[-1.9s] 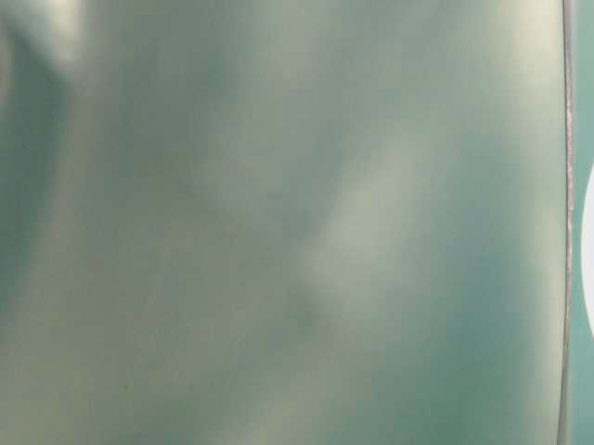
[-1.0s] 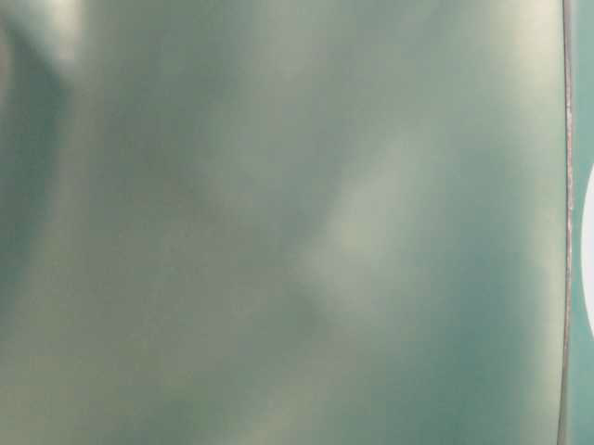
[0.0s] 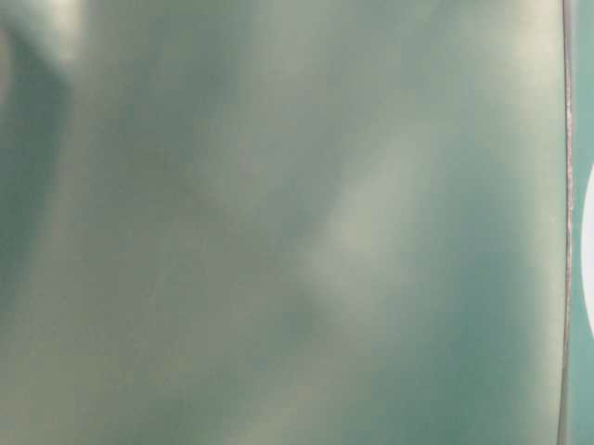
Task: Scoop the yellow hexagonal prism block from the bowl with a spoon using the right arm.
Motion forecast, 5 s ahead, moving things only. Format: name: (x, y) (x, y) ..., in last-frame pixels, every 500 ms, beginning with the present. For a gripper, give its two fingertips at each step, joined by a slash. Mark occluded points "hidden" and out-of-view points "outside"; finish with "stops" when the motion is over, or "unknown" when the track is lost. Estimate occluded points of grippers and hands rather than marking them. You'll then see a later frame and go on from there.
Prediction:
robot's right gripper: outside outside outside outside outside outside outside outside outside outside (434, 37)/(447, 43)

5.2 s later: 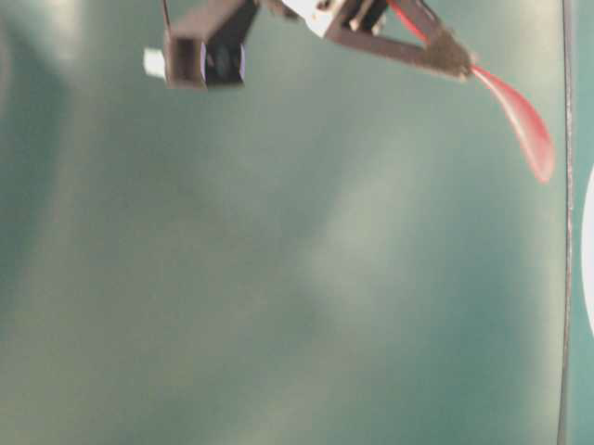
red plastic spoon: (493, 84) (533, 125) (548, 135) (556, 149) (555, 185) (554, 221) (544, 207) (529, 158) (543, 131) (564, 129) (575, 149)
robot's right gripper: (452, 78)/(462, 78) (510, 132)/(509, 128) (560, 130)/(552, 128) outside outside/(586, 224) (549, 258)/(539, 245) (496, 235)/(492, 224) (479, 168)/(480, 164) (560, 140)/(551, 141) outside outside

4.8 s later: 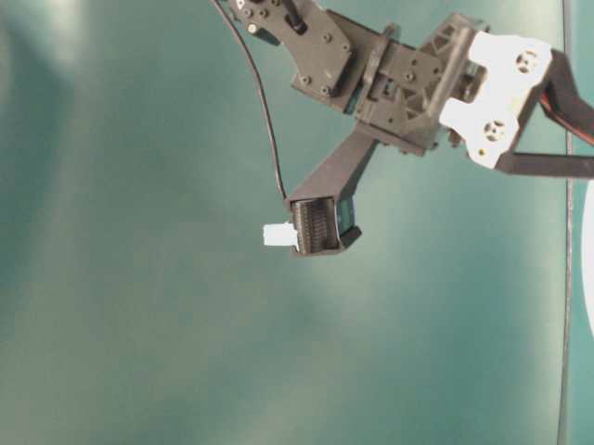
red plastic spoon: (575, 130) (573, 187) (562, 232) (552, 212) (550, 159) (553, 131) (565, 132) (573, 152) (564, 211) (548, 241) (524, 171)
robot's right gripper: outside outside (592, 276)/(574, 263) (561, 239)/(548, 231) (563, 158)/(553, 155) (578, 135)/(568, 130) outside outside outside/(581, 241) (535, 255)/(524, 242) (492, 178)/(492, 167)

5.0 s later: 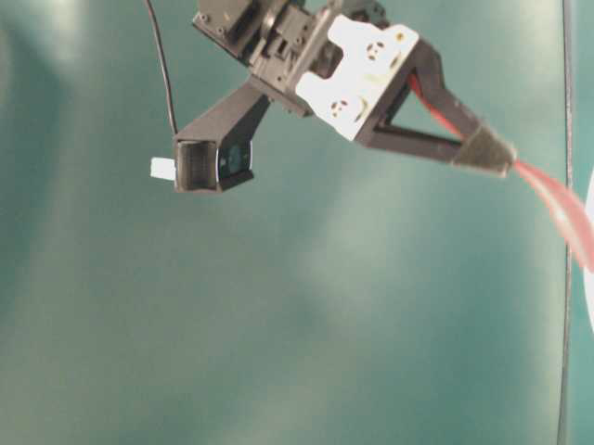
red plastic spoon: (524, 171) (548, 140) (572, 110) (566, 164) (550, 212) (515, 213) (533, 148) (547, 112) (549, 102) (551, 115) (552, 114)
robot's right gripper: (492, 178)/(492, 168) (550, 124)/(542, 116) outside outside (580, 250)/(564, 234) (478, 222)/(474, 209) (510, 161)/(502, 151) (537, 115)/(527, 105) (538, 108)/(530, 96) (542, 126)/(534, 113) (552, 120)/(541, 110)

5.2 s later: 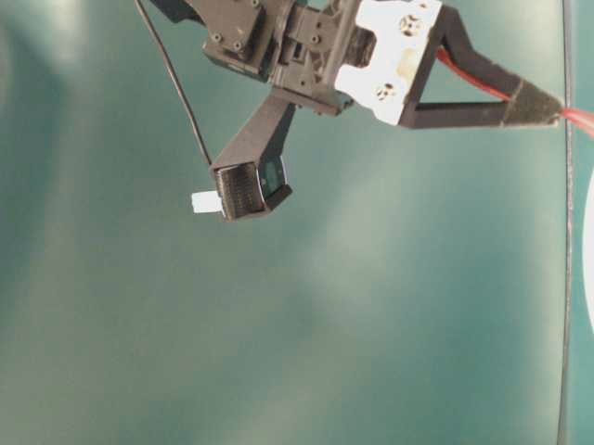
red plastic spoon: (553, 111) (555, 133) (557, 125) (562, 136) (566, 169) (564, 192) (562, 214) (562, 228) (562, 228) (560, 231) (558, 232)
robot's right gripper: (553, 117)/(539, 111) (559, 152)/(536, 153) (584, 138)/(558, 142) outside outside outside/(592, 244) outside/(581, 254) outside/(578, 255) outside/(578, 255) outside/(577, 257) outside/(569, 256)

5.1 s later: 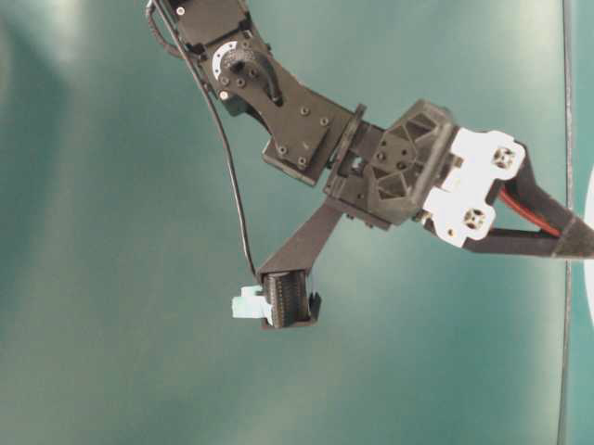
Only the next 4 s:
red plastic spoon: (558, 232) (558, 234) (557, 230) (556, 199) (562, 155) (567, 129) (528, 149) (460, 189) (405, 221)
robot's right gripper: outside/(567, 257) outside/(568, 257) (588, 267)/(565, 254) (572, 236)/(559, 224) outside/(588, 182) outside/(591, 176) (516, 187)/(519, 185) (382, 179)/(396, 181) (365, 187)/(380, 189)

